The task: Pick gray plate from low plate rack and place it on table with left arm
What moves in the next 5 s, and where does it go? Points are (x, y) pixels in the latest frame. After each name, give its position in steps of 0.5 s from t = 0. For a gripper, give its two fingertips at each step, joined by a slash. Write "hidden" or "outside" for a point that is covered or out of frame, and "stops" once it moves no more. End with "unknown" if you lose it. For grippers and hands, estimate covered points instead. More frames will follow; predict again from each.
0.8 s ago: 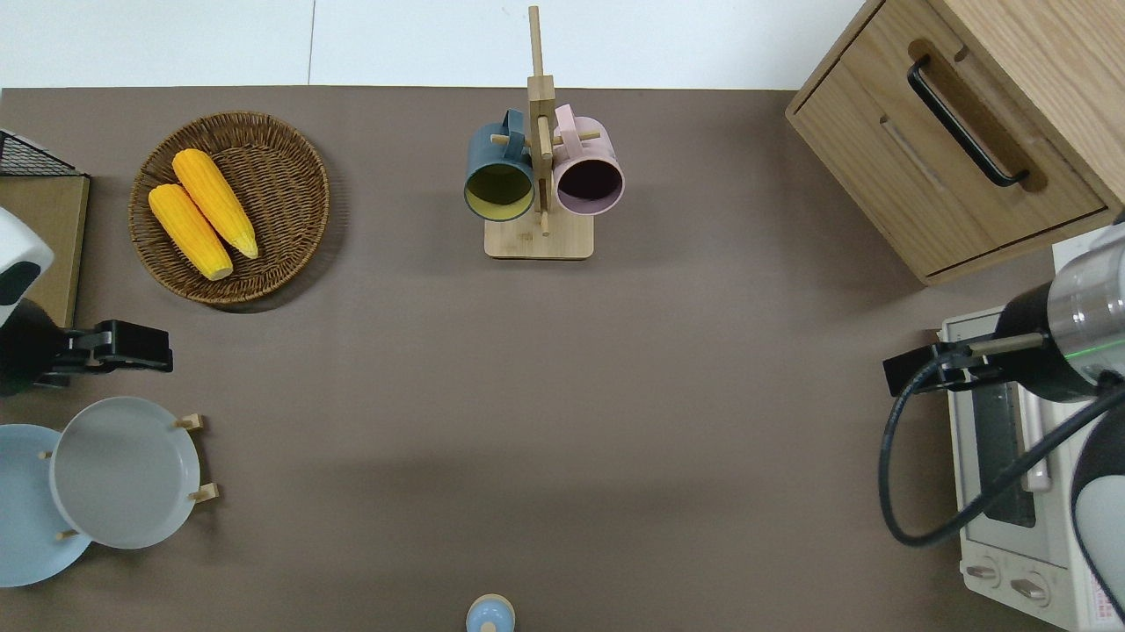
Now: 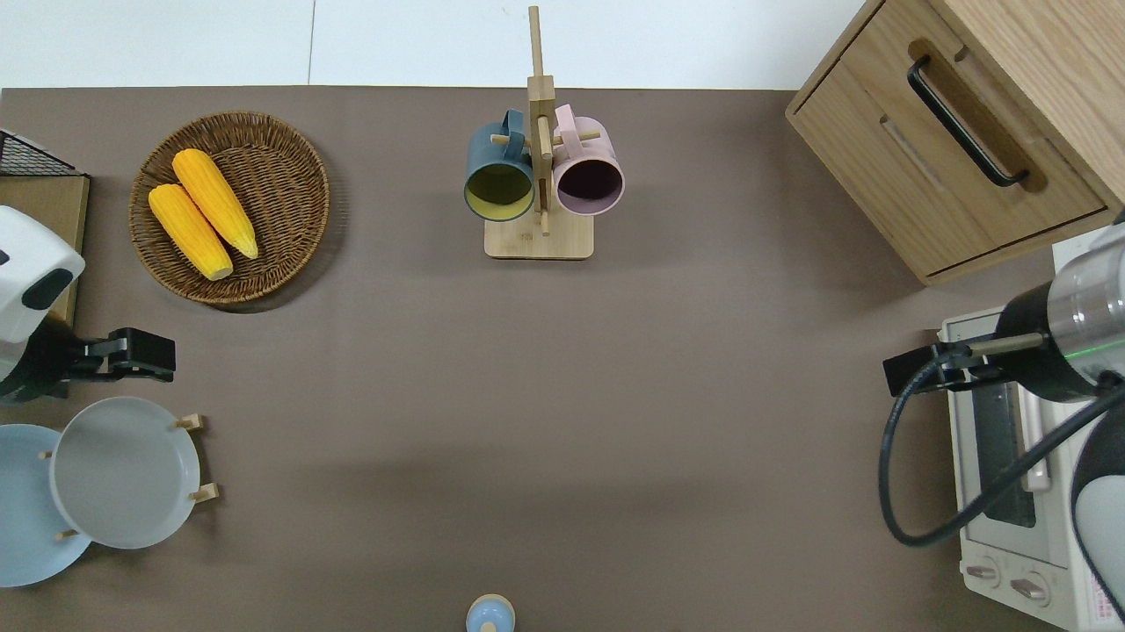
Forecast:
gray plate: (125, 472) (125, 472) (125, 472) (125, 472) (125, 472) (126, 469) (127, 465) (143, 456) (214, 445) (272, 449) (308, 462)
robot's left gripper: (164, 374)/(66, 391) (130, 403)/(26, 411) (127, 437)/(29, 441) (118, 447)/(30, 450) (96, 449)/(53, 451) (79, 450)/(69, 450) (60, 438)/(49, 439) (50, 430)/(38, 430) (169, 421)/(159, 421) (222, 436)/(214, 437) (269, 459)/(262, 460)

